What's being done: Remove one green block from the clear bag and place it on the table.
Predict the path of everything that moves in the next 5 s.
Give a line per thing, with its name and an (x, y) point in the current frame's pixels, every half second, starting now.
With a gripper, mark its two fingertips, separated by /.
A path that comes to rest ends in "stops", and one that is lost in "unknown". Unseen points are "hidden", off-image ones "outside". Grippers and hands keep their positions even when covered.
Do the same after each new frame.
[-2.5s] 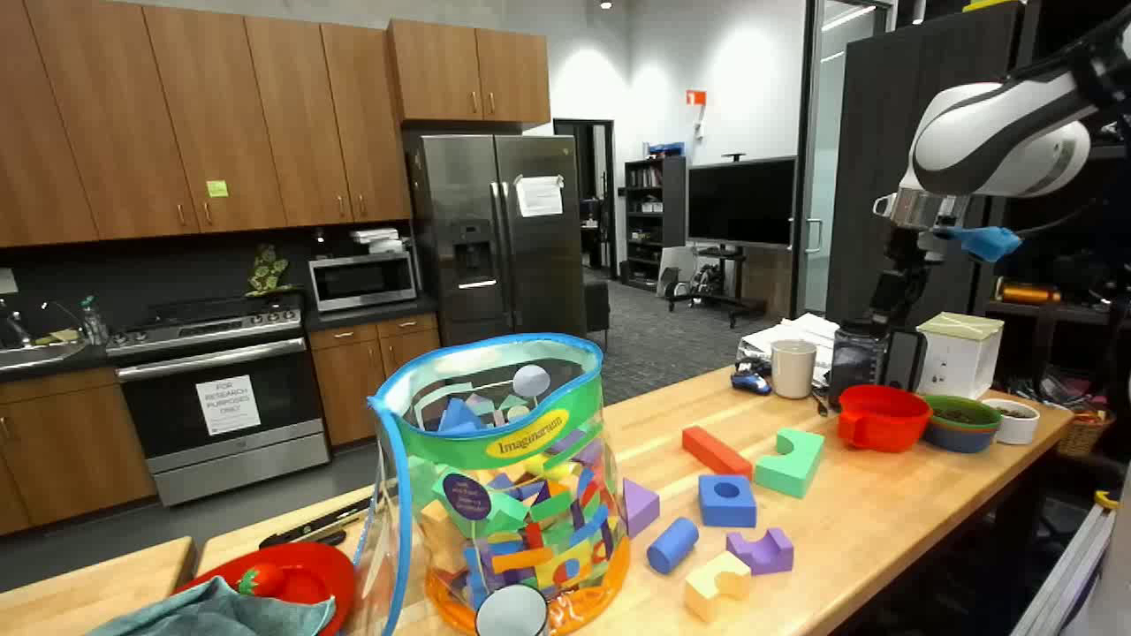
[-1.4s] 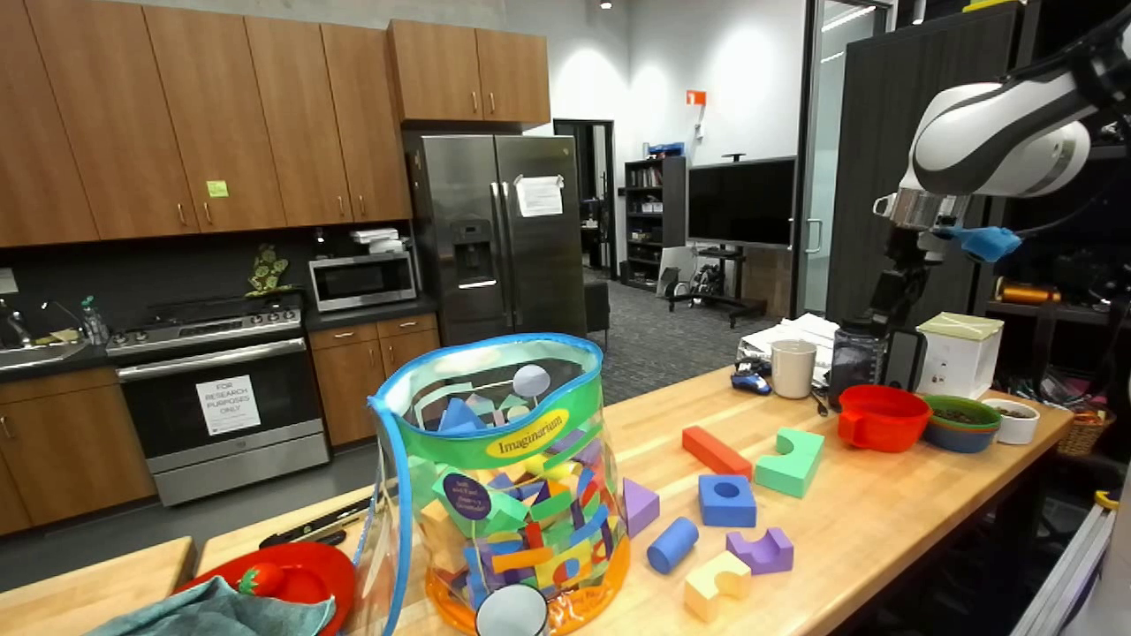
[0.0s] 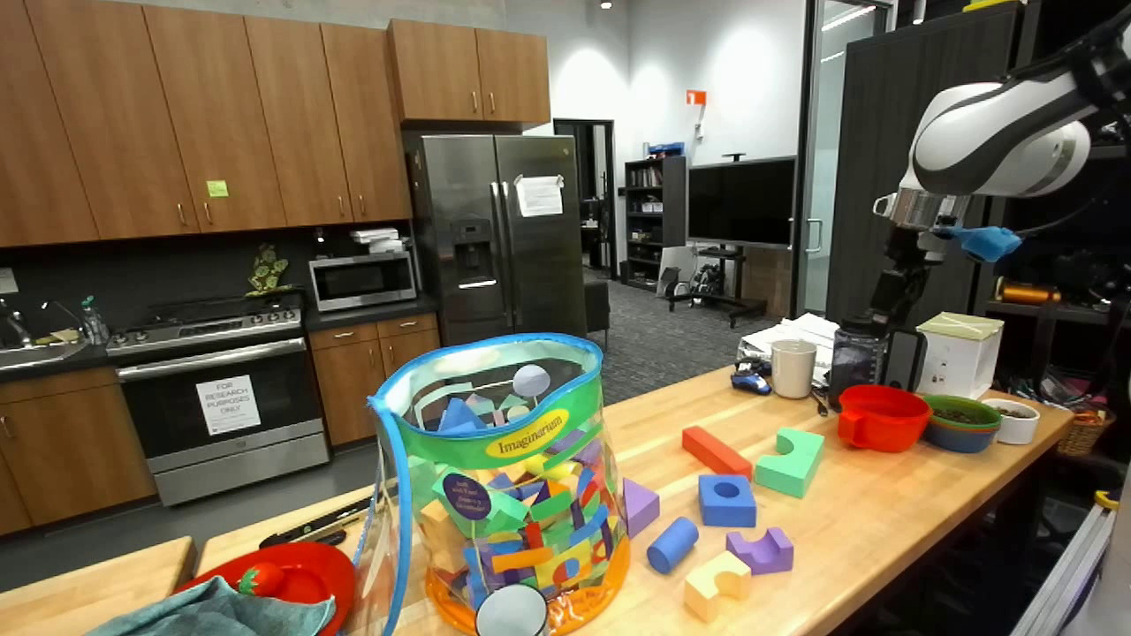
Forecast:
gripper: (895, 326)/(876, 337) (895, 326)/(876, 337) (883, 316)/(868, 327) (810, 255)/(802, 262) (737, 201)/(736, 202) (660, 193)/(665, 189) (616, 202)/(630, 197) stops

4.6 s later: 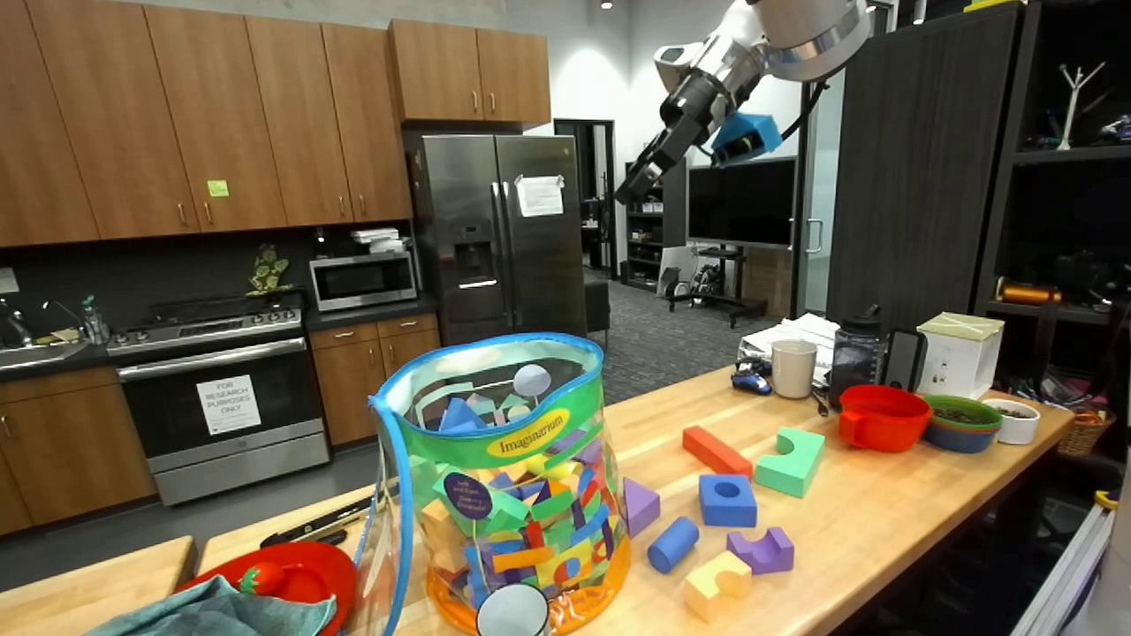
gripper: (618, 203)/(632, 197) (618, 203)/(632, 197) (626, 192)/(643, 187) (594, 164)/(627, 164) (529, 192)/(577, 193) (529, 222)/(594, 216) (524, 259)/(592, 257) (483, 278)/(547, 291) (479, 312)/(548, 324) (478, 308)/(542, 324) (482, 328)/(547, 342)

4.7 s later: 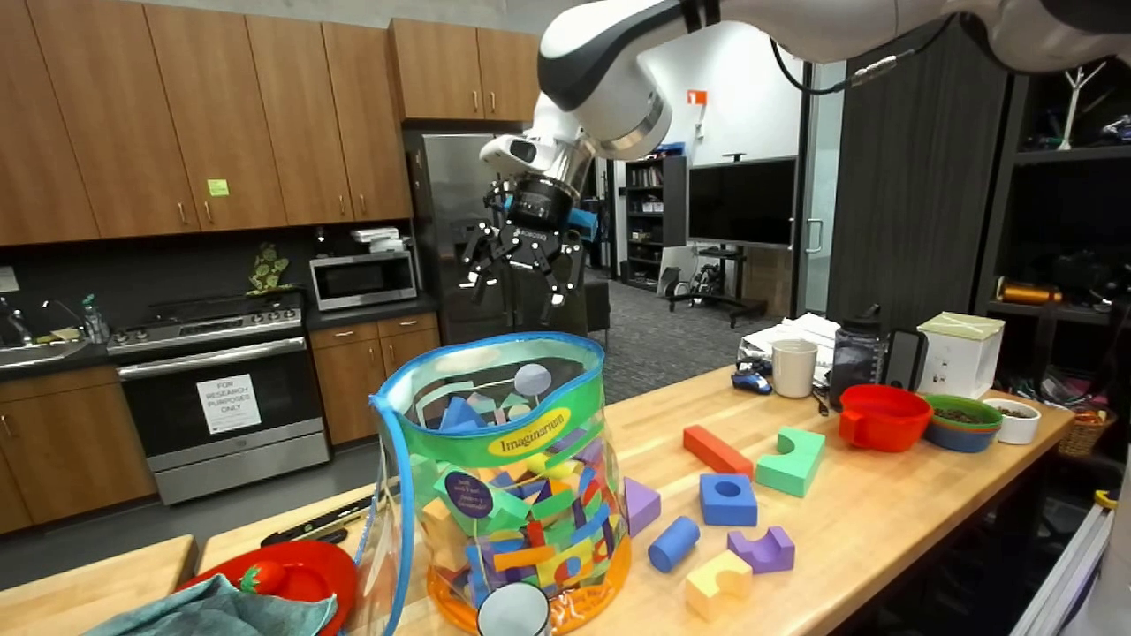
green triangular block: (489, 509) (489, 509) (489, 509) (487, 511) (478, 522) (472, 528) (472, 528) (480, 527) (489, 527) stops
gripper: (478, 307)/(541, 325) (482, 350)/(549, 362) (473, 412)/(547, 417) (440, 435)/(520, 440) (389, 475)/(478, 484) (408, 472)/(489, 483) (445, 465)/(518, 476) (462, 463)/(532, 471) (482, 485)/(552, 490) (491, 489)/(560, 491) (456, 495)/(532, 504)

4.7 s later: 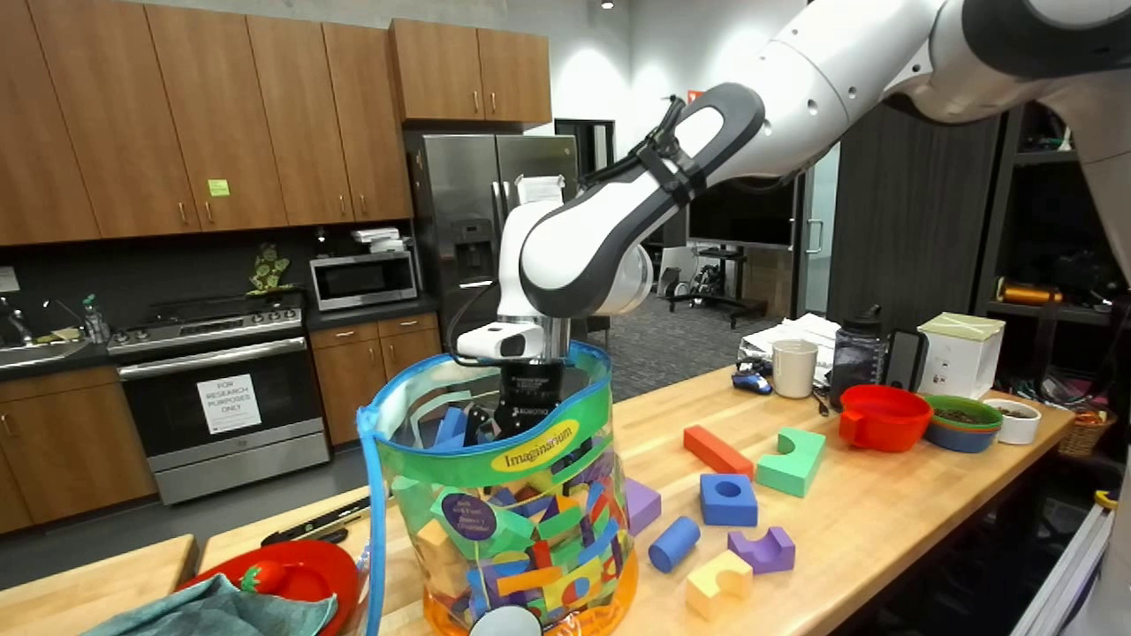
green triangular block: (495, 528) (493, 530) (491, 532) (489, 531) (482, 492) (475, 454) (470, 412) (486, 352) (510, 304) (557, 282) (633, 311)
gripper: (491, 492)/(562, 494) (438, 493)/(515, 504) (429, 497)/(507, 508) (441, 504)/(492, 512) (448, 491)/(482, 497) (466, 444)/(477, 447) (482, 398)/(490, 400) (493, 336)/(500, 338) (517, 284)/(523, 287) (560, 258)/(567, 260) (638, 287)/(644, 287)

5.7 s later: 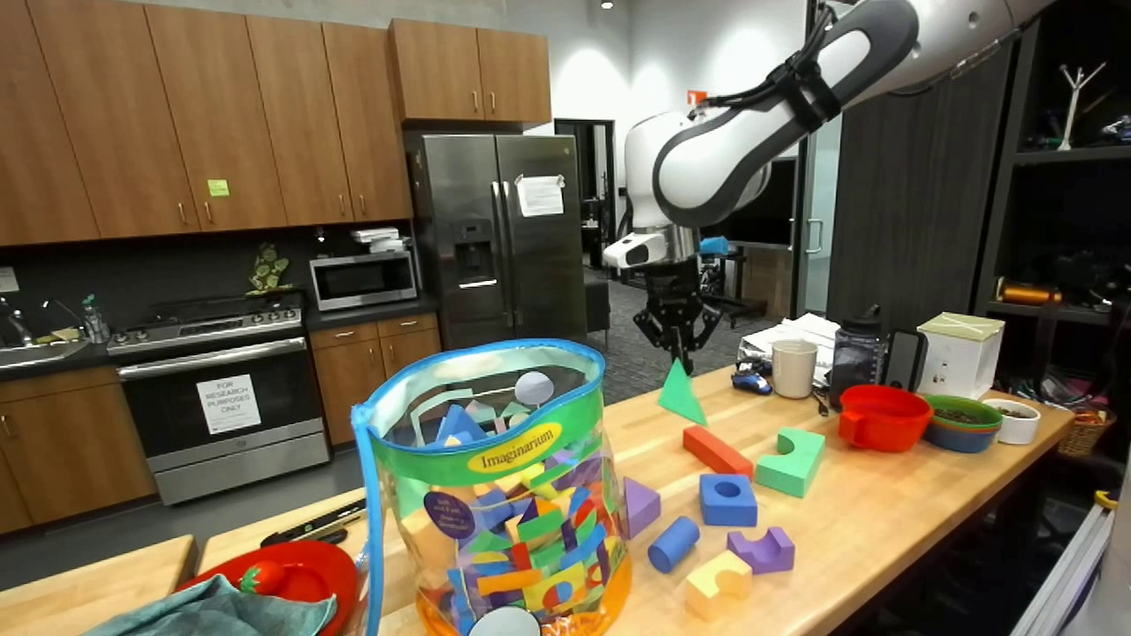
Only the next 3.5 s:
green triangular block: (680, 394) (686, 432) (689, 441) (666, 452) (652, 466) (652, 466) (649, 474) (643, 481)
gripper: (680, 373)/(687, 373) (683, 411)/(690, 412) (688, 411)/(695, 413) (664, 426)/(671, 428) (651, 437)/(659, 439) (650, 430)/(658, 432) (639, 416)/(669, 425) (618, 395)/(666, 414)

